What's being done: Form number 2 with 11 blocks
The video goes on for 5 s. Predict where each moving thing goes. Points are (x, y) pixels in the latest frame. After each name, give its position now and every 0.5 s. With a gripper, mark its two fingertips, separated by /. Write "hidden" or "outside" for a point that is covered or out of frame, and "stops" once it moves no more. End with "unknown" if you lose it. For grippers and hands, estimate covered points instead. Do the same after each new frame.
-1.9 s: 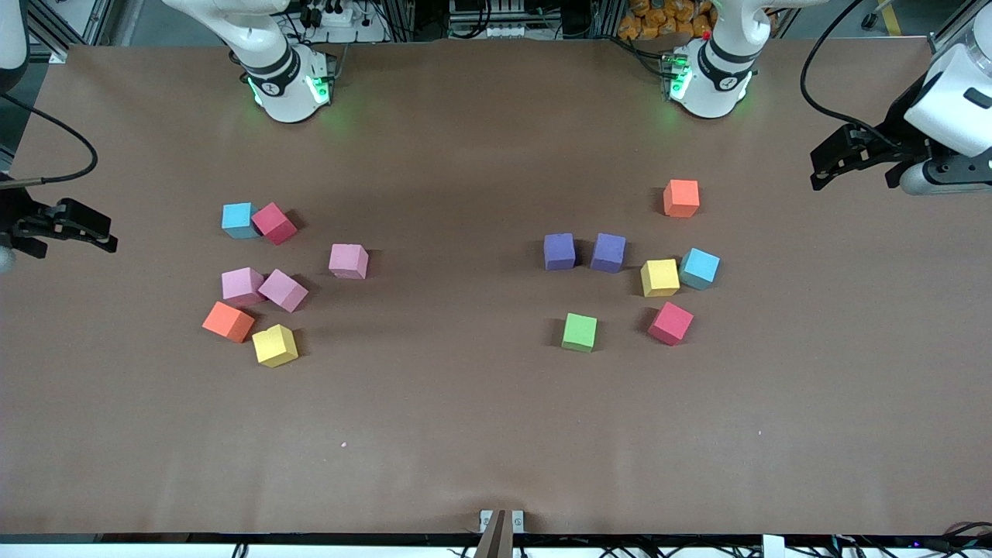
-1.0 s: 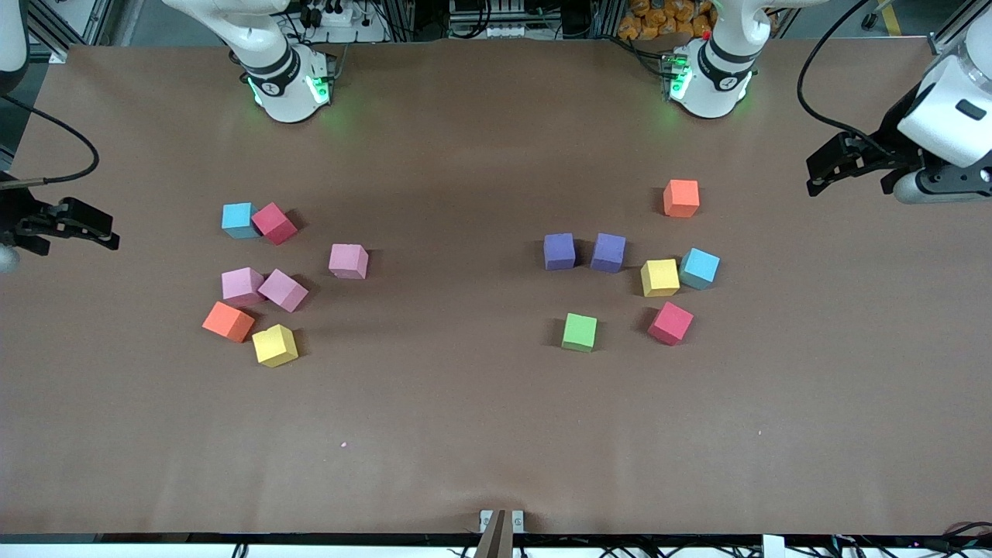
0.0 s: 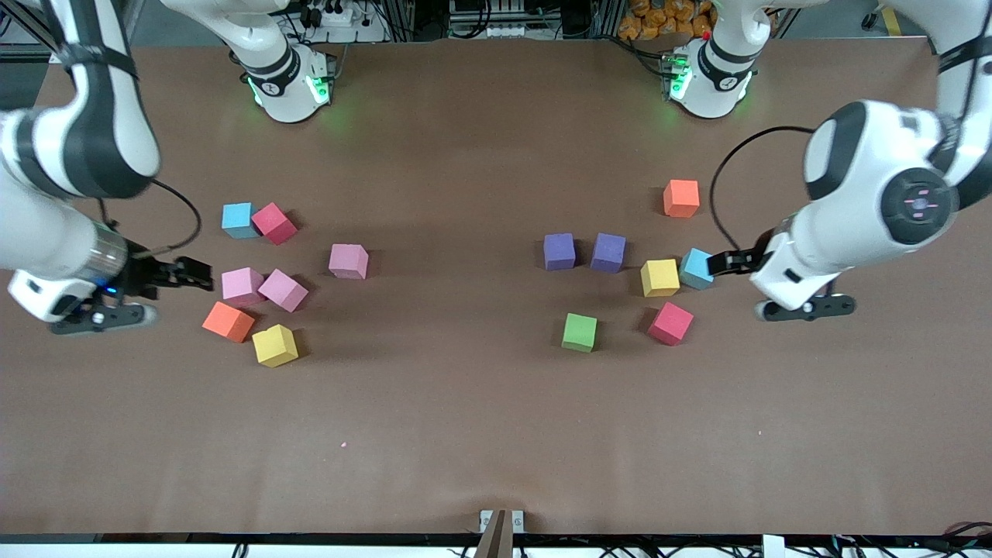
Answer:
pink cube: (284, 290) (284, 290) (284, 290) (284, 290) (285, 292) (285, 293) (278, 297) (268, 302) (259, 307) stops
robot's left gripper: (714, 273)/(765, 268) (667, 285)/(712, 281) (649, 286)/(691, 282) (642, 290)/(683, 285) (639, 283)/(679, 279) (642, 280)/(676, 277) (642, 279)/(667, 275) (585, 253)/(609, 251) (501, 215)/(525, 214) (466, 195)/(488, 195) (459, 190)/(480, 190)
robot's right gripper: (160, 294)/(211, 286) (226, 325)/(270, 310) (244, 321)/(280, 297) (260, 308)/(289, 279) (274, 308)/(299, 276) (276, 310)/(298, 278) (281, 307)/(296, 286) (263, 314)/(279, 291) (248, 315)/(266, 292) stops

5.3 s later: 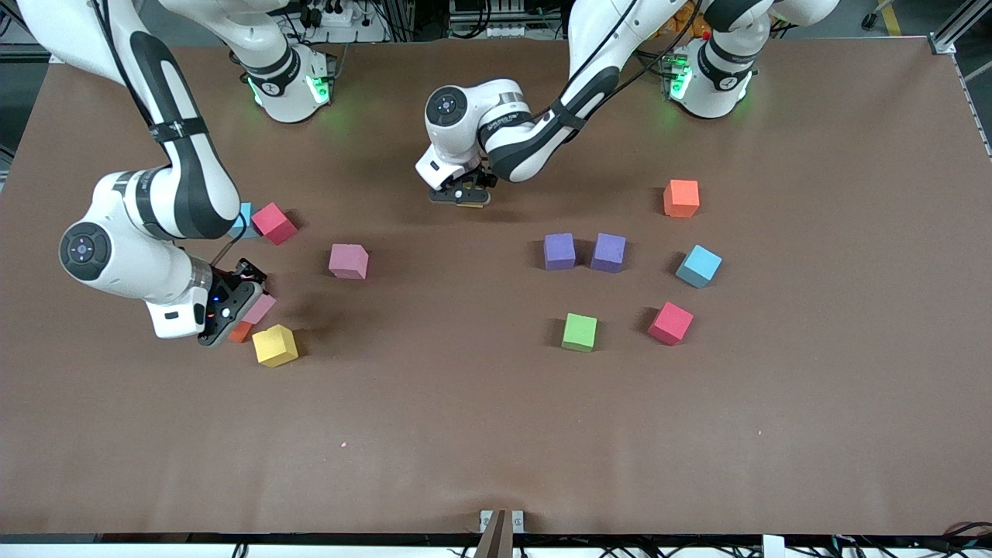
pink cube: (257, 307) (261, 308) (269, 305) (312, 275) (364, 238) (398, 208) (414, 199) (426, 195) (435, 195) stops
robot's left gripper: (457, 188)/(481, 189) (443, 199)/(482, 199) (509, 265)/(551, 252) (530, 260)/(570, 247) (536, 265)/(574, 253) (541, 261)/(578, 249) (547, 261)/(572, 254) (547, 271)/(567, 257) (562, 282)/(575, 261) (566, 271)/(574, 249) (556, 254)/(562, 231)
robot's right gripper: (246, 315)/(264, 293) (245, 315)/(263, 293) (256, 316)/(274, 292) (308, 282)/(320, 255) (369, 245)/(373, 219) (411, 214)/(411, 190) (417, 210)/(419, 189) (428, 211)/(431, 190) (436, 210)/(439, 189) (443, 207)/(446, 186) (444, 207)/(447, 187)

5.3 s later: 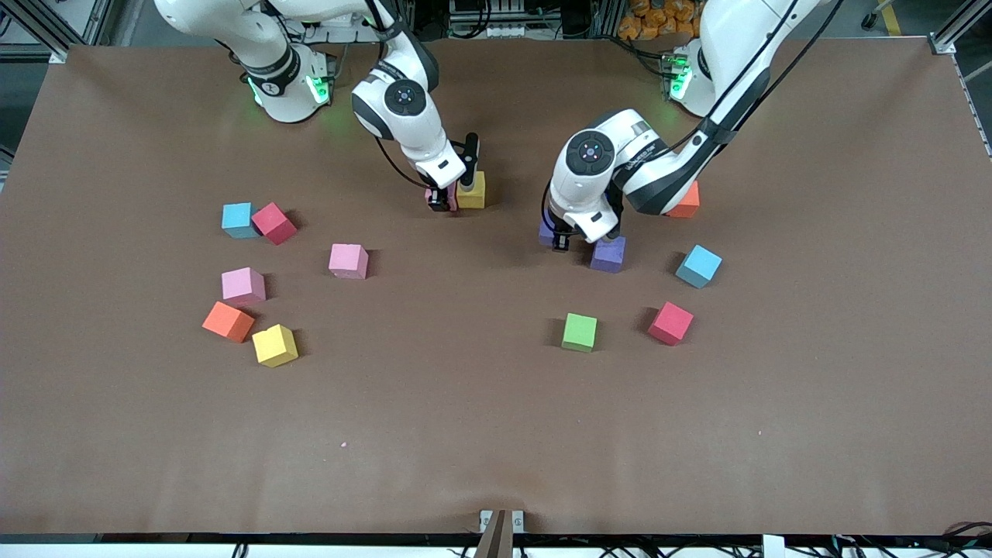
purple cube: (555, 231) (538, 215) (521, 198) (508, 188) (503, 190) stops
pink cube: (349, 260) (349, 260) (349, 260) (349, 260) (349, 260) (349, 260) (349, 260) (349, 260) (351, 261) (362, 268) (373, 275)
robot's left gripper: (557, 244)/(559, 221) (543, 227)/(541, 204) (517, 202)/(517, 180) (511, 204)/(511, 183) (505, 205)/(506, 184) (502, 207)/(503, 186) (501, 209)/(502, 188) (500, 209)/(501, 187) (501, 216)/(502, 182) (510, 222)/(510, 186) (548, 260)/(540, 221)
robot's right gripper: (446, 208)/(448, 187) (444, 212)/(449, 179) (435, 208)/(441, 174) (365, 235)/(383, 200) (326, 261)/(341, 223) (331, 266)/(340, 228) (339, 274)/(346, 237) (342, 277)/(350, 240) (346, 274)/(351, 247) (346, 277)/(351, 256) (356, 286)/(365, 265)

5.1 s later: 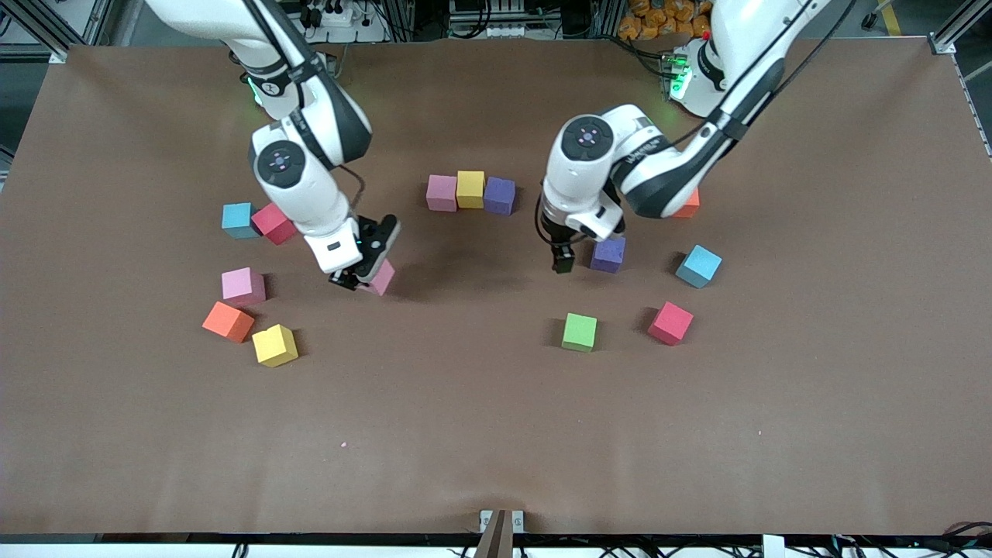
pink cube: (375, 276) (440, 257) (482, 241) (493, 233) (493, 227) stops
red cube: (670, 324) (670, 324) (670, 324) (670, 324) (670, 324) (670, 324) (670, 324) (669, 324) (657, 326) (627, 323) (575, 297)
robot's left gripper: (556, 267)/(547, 228) (595, 297)/(582, 258) (625, 325)/(613, 286) (674, 346)/(667, 304) (678, 346)/(684, 306) (673, 343)/(685, 306) (663, 338)/(679, 303) (664, 333)/(675, 311) (651, 337)/(666, 317) (617, 333)/(637, 317) (549, 300)/(573, 290)
robot's right gripper: (364, 284)/(376, 263) (428, 257)/(448, 244) (478, 239)/(501, 236) (487, 236)/(509, 236) (483, 230)/(506, 230) (482, 226)/(505, 226) (482, 226)/(505, 226) (481, 226)/(505, 226) (476, 223)/(514, 224) (439, 238)/(481, 238) (329, 295)/(372, 286)

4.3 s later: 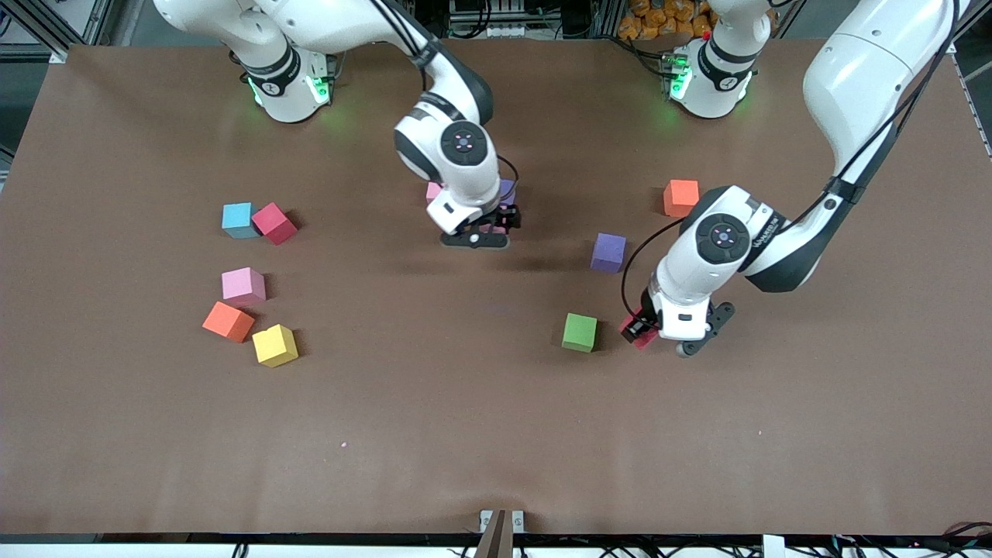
red cube: (642, 329) (595, 311) (533, 270) (512, 264) (505, 260) (498, 256) (493, 252) stops
yellow cube: (274, 346) (274, 346) (274, 346) (274, 346) (275, 347) (277, 348) (279, 349) (286, 350) (297, 350) (346, 322) (412, 291)
robot's left gripper: (631, 336)/(649, 319) (575, 315)/(598, 302) (514, 273)/(538, 266) (496, 263)/(520, 259) (487, 261)/(511, 258) (482, 254)/(506, 252) (474, 251)/(509, 248) (479, 273)/(519, 266) (525, 312)/(559, 288) (559, 335)/(578, 299) (579, 348)/(584, 307)
robot's right gripper: (465, 229)/(505, 230) (362, 280)/(405, 275) (281, 318)/(324, 303) (255, 333)/(295, 313) (245, 357)/(285, 336) (255, 362)/(293, 340) (254, 363)/(292, 341) (264, 360)/(286, 346) (287, 359)/(307, 342) (342, 342)/(354, 319) (416, 302)/(418, 279)

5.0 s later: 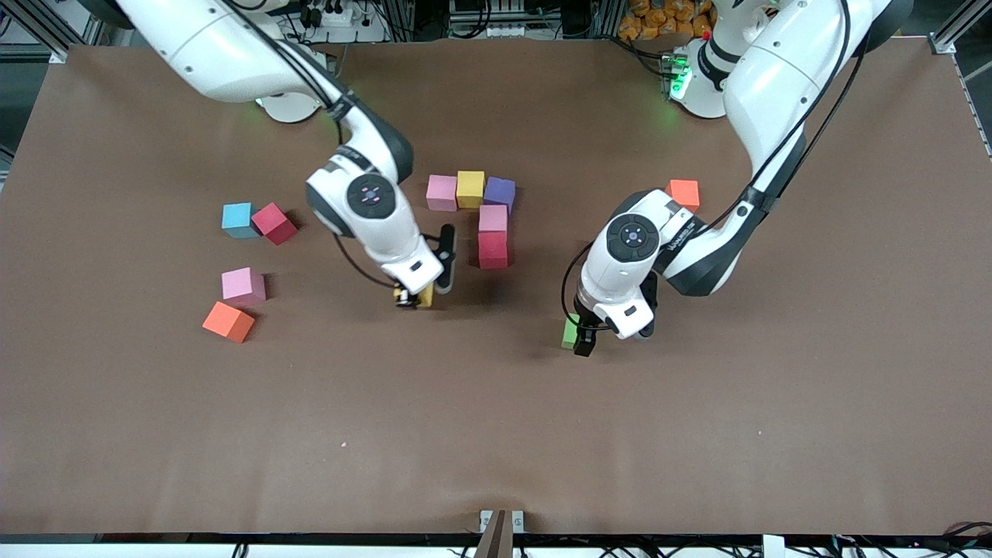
yellow cube: (412, 291) (433, 278) (443, 268) (454, 258) (459, 255) (463, 254) stops
green cube: (580, 332) (580, 332) (580, 332) (580, 332) (580, 332) (580, 332) (580, 332) (580, 332) (578, 331) (555, 327) (519, 312)
robot's left gripper: (579, 348)/(584, 307) (582, 352)/(583, 311) (581, 351)/(581, 311) (581, 350)/(581, 311) (581, 350)/(582, 311) (581, 350)/(582, 311) (581, 350)/(582, 311) (581, 350)/(582, 311) (581, 348)/(582, 314) (570, 351)/(572, 326) (521, 327)/(524, 302)
robot's right gripper: (415, 302)/(418, 279) (434, 290)/(435, 268) (449, 277)/(448, 255) (458, 267)/(457, 245) (462, 264)/(461, 242) (468, 266)/(467, 244) (471, 263)/(470, 241) (471, 267)/(470, 238) (463, 270)/(462, 232) (436, 266)/(436, 227) (312, 321)/(323, 280)

